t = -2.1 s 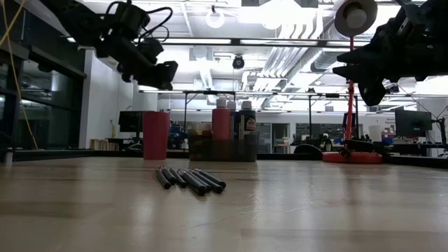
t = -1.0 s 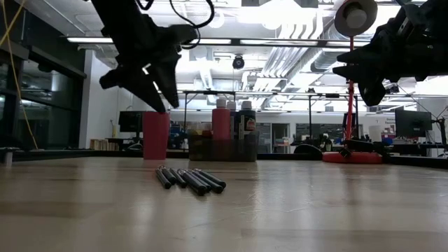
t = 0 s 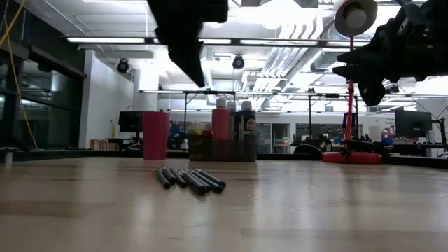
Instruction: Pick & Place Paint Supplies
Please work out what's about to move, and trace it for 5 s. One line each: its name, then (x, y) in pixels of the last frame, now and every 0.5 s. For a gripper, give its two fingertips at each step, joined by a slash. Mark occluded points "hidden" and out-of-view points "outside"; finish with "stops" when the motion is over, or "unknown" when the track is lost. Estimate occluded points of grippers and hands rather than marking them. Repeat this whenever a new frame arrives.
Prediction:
black paintbrush: (169, 176) (169, 176) (169, 176) (169, 176) (165, 176) (163, 175) (163, 176) (160, 174) (147, 165) (145, 144) (157, 104)
black paintbrush: (162, 178) (162, 178) (162, 178) (162, 178) (157, 179) (158, 179) (155, 179) (151, 180) (122, 181) (104, 182) hidden
robot's left gripper: (204, 85)/(204, 80) (188, 104)/(167, 105) (176, 147)/(153, 149) (158, 163)/(135, 165) (163, 168)/(141, 171) (162, 169)/(140, 171) (166, 168)/(145, 171) (155, 175)/(145, 176) (146, 173)/(145, 173) (132, 131)/(132, 131) (159, 75)/(159, 75)

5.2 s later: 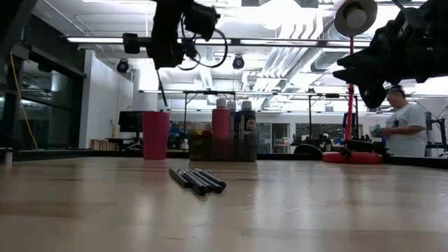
robot's left gripper: (156, 68)/(156, 68) (146, 72)/(146, 72) (150, 80)/(150, 80) (157, 81)/(147, 79) (172, 55)/(165, 60) (171, 37)/(171, 34) (123, 25)/(126, 16) outside outside outside outside

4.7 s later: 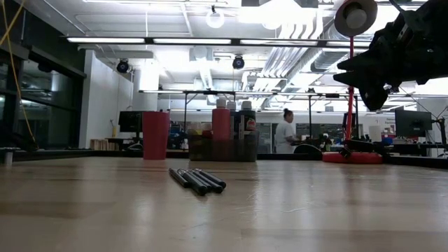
black paintbrush: hidden hidden hidden hidden hidden (136, 69) (161, 82) (175, 77) (160, 75) (161, 88) (157, 90)
robot's left gripper: outside outside outside outside outside (34, 56)/(34, 56) (142, 80)/(142, 80) (163, 53)/(163, 53) (150, 57)/(150, 57) (153, 69)/(153, 69) (150, 71)/(150, 71)

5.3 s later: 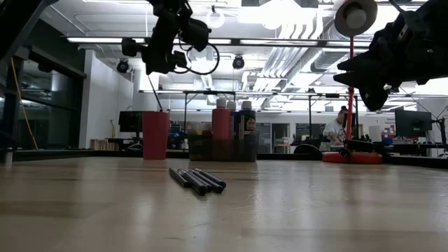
black paintbrush: (154, 92) (150, 100) hidden hidden hidden hidden hidden hidden hidden hidden hidden
robot's left gripper: (146, 73)/(146, 73) (144, 81)/(144, 81) (147, 82)/(141, 81) (169, 74)/(166, 76) (167, 84)/(172, 84) (176, 94)/(186, 94) (156, 115)/(168, 115) (169, 150)/(191, 150) (164, 159)/(188, 159) (159, 175)/(184, 174) (157, 182)/(182, 182)

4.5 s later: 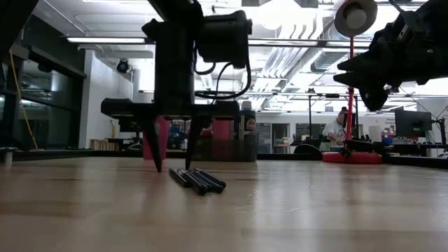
black paintbrush: (178, 178) (178, 178) (178, 178) (158, 134) (138, 90) (143, 68) (159, 87) hidden hidden hidden hidden
robot's left gripper: (159, 175)/(184, 174) (157, 182)/(182, 182) (158, 184)/(170, 185) (158, 183)/(158, 183) (155, 85)/(155, 85) (158, 51)/(158, 51) (175, 71)/(175, 71) (178, 80)/(178, 80) (170, 98)/(170, 98) (169, 100)/(170, 100) (171, 93)/(179, 95)

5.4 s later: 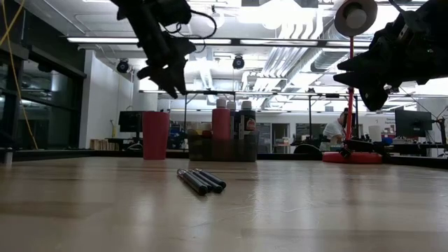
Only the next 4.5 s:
robot's left gripper: (177, 98)/(185, 95) (174, 102)/(188, 98) (204, 135)/(223, 127) (203, 138)/(215, 128) (192, 159)/(202, 150) (192, 163)/(202, 155) (198, 174)/(206, 164) (186, 175)/(192, 165) (187, 176)/(194, 165) (191, 179)/(198, 169)

